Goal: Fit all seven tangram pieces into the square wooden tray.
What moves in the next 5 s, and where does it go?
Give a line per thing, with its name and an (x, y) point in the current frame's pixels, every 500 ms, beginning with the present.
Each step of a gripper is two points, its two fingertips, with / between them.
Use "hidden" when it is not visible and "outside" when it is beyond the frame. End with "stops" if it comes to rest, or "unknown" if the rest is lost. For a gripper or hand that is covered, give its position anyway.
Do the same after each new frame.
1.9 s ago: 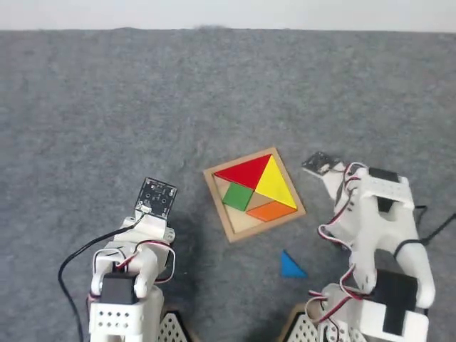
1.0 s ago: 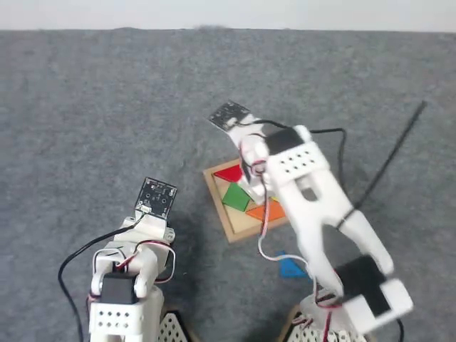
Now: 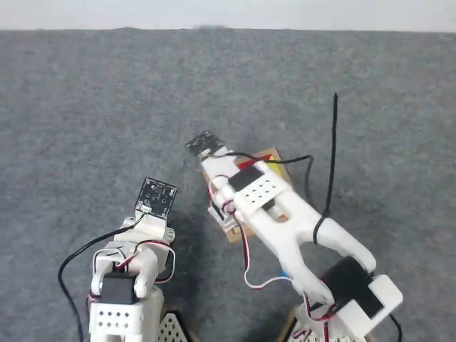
right gripper: (234, 216)/(249, 204) (233, 219)/(246, 207) (232, 220)/(246, 208) (238, 218)/(251, 206) (245, 217)/(258, 204) (245, 226)/(259, 212) (255, 236)/(270, 221) (275, 264)/(287, 248) (283, 270)/(295, 252) (279, 271)/(289, 252) (287, 275)/(296, 257)

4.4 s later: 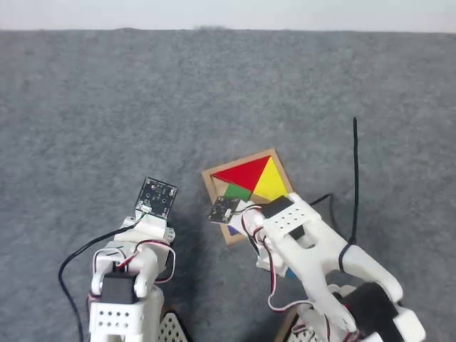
blue triangle piece: (290, 269) (292, 271) (294, 272) (294, 272) (287, 262) (279, 253) (286, 244) (286, 244) (286, 244) hidden hidden
right gripper: (277, 270)/(287, 252) (285, 274)/(294, 256) (293, 278)/(301, 260) (298, 279)/(306, 262) (289, 267)/(300, 251) (279, 254)/(294, 241) (289, 245)/(307, 235) (293, 229)/(313, 222) (281, 237)/(302, 227) (283, 241)/(301, 234) (278, 231)/(293, 225)

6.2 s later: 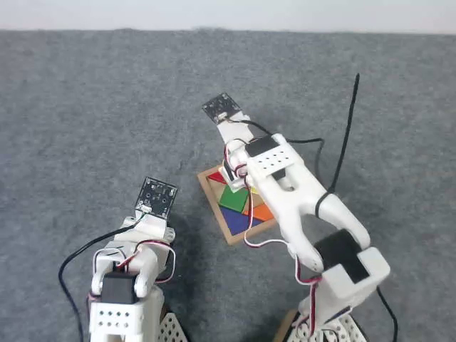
right gripper: (241, 185)/(252, 177) (235, 188)/(247, 180) (227, 192)/(238, 183) (219, 197)/(229, 187) (219, 197)/(229, 187) (219, 198)/(229, 188) (219, 198)/(230, 188) (219, 198)/(231, 189) (215, 197)/(228, 185) (229, 190)/(240, 180) (217, 189)/(227, 180)

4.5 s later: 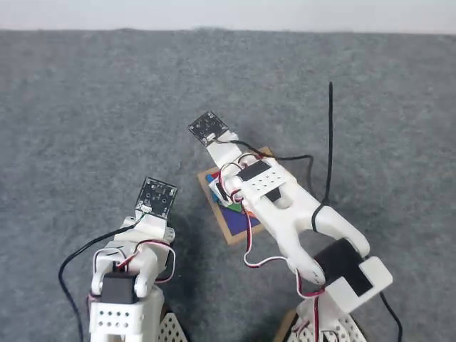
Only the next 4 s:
right gripper: (229, 190)/(240, 180) (217, 189)/(227, 180) (246, 196)/(256, 189) (275, 204)/(284, 198) (308, 213)/(316, 209) (346, 224)/(354, 223) (355, 225)/(362, 225) stops

